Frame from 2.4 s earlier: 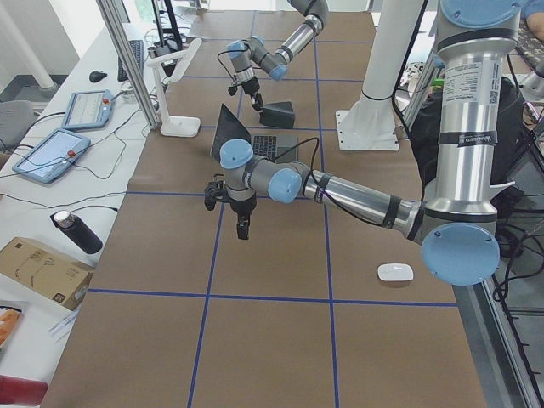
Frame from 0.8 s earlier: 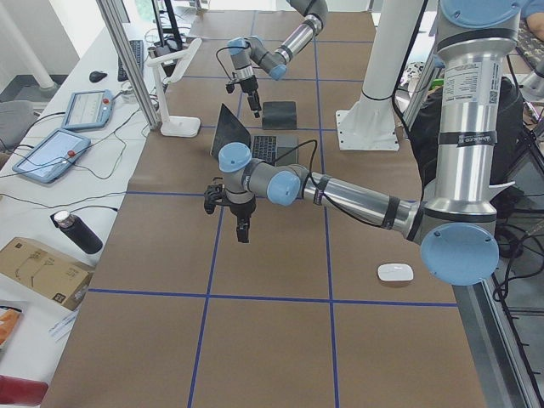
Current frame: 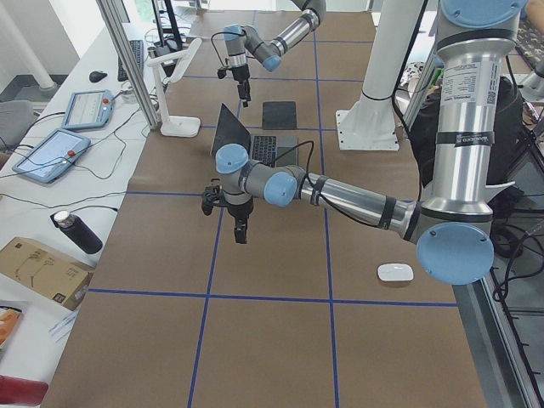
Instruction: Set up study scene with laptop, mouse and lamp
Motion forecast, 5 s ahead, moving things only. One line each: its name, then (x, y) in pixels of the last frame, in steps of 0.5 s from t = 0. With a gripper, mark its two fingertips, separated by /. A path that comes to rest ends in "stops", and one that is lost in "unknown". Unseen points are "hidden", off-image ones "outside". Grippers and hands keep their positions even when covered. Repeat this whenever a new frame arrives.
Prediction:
robot's left gripper: (243, 242)/(246, 219) (253, 249)/(254, 225) (281, 271)/(279, 245) (308, 274)/(302, 249) (330, 273)/(323, 249) (347, 275)/(339, 250) (364, 269)/(355, 246) (377, 265)/(369, 242) (387, 268)/(379, 245) (390, 273)/(383, 250) (393, 276)/(386, 253)
robot's right gripper: (246, 103)/(249, 98) (239, 81)/(244, 76) (236, 66)/(242, 61) (246, 50)/(249, 43) (255, 35)/(256, 25) (262, 32)/(262, 22) (265, 31)/(265, 22) stops

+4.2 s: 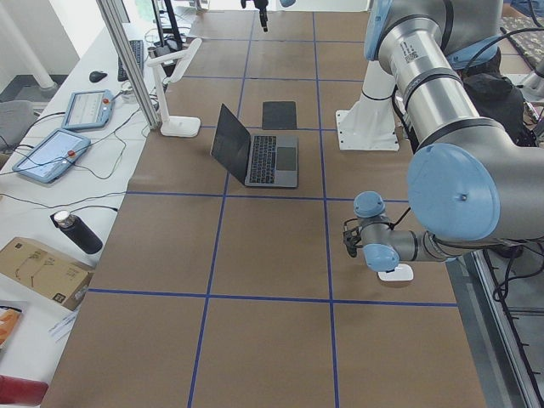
robot's left gripper: (389, 270)/(381, 248) (392, 275)/(385, 252) (393, 276)/(387, 254) (394, 278)/(389, 256) (396, 281)/(390, 258) (397, 282)/(392, 260) (398, 286)/(393, 263) (400, 285)/(396, 264) (401, 285)/(398, 267) (401, 280)/(398, 266) (401, 266)/(398, 252)

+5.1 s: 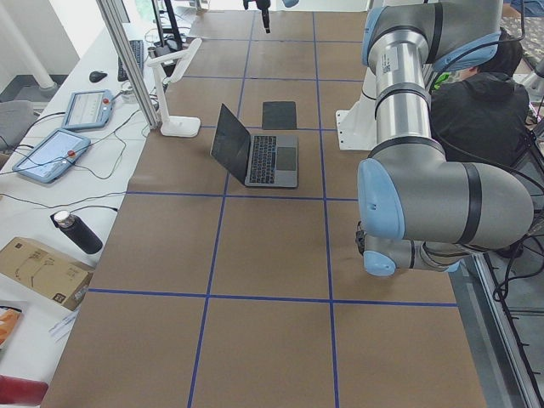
white computer mouse: hidden hidden hidden hidden (330, 160) (316, 139) (301, 119) (290, 113) (282, 109) (279, 107) (279, 111)
robot's left gripper: (401, 262)/(398, 247) (402, 247)/(398, 232) (395, 239)/(390, 225) (372, 215)/(367, 203) (343, 180)/(339, 169) (322, 142)/(318, 133) (305, 124)/(302, 116) (292, 114)/(290, 106) (286, 116)/(285, 109) (282, 115)/(281, 108) (283, 120)/(282, 113)

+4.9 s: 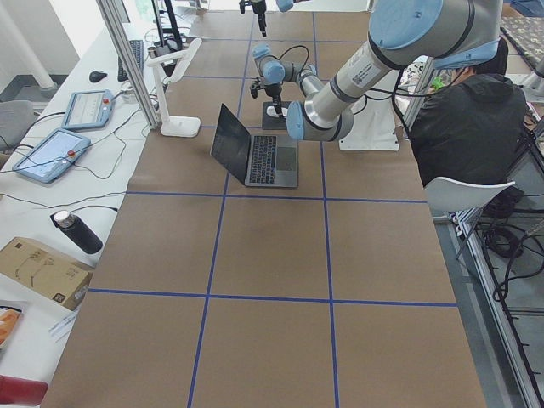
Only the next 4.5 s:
robot's left gripper: (282, 119)/(282, 113) (284, 120)/(283, 111) (282, 114)/(281, 103) (283, 127)/(284, 113) (279, 152)/(281, 136) (249, 198)/(255, 179) (228, 277)/(240, 250) (229, 316)/(238, 285) (228, 322)/(236, 289) (234, 320)/(239, 287)
robot's right gripper: (265, 37)/(265, 28) (265, 36)/(265, 27) (263, 33)/(263, 24) (260, 28)/(261, 19) (259, 21)/(260, 13) (264, 16)/(265, 8) (270, 11)/(271, 4) (275, 5)/outside outside (277, 0)/outside

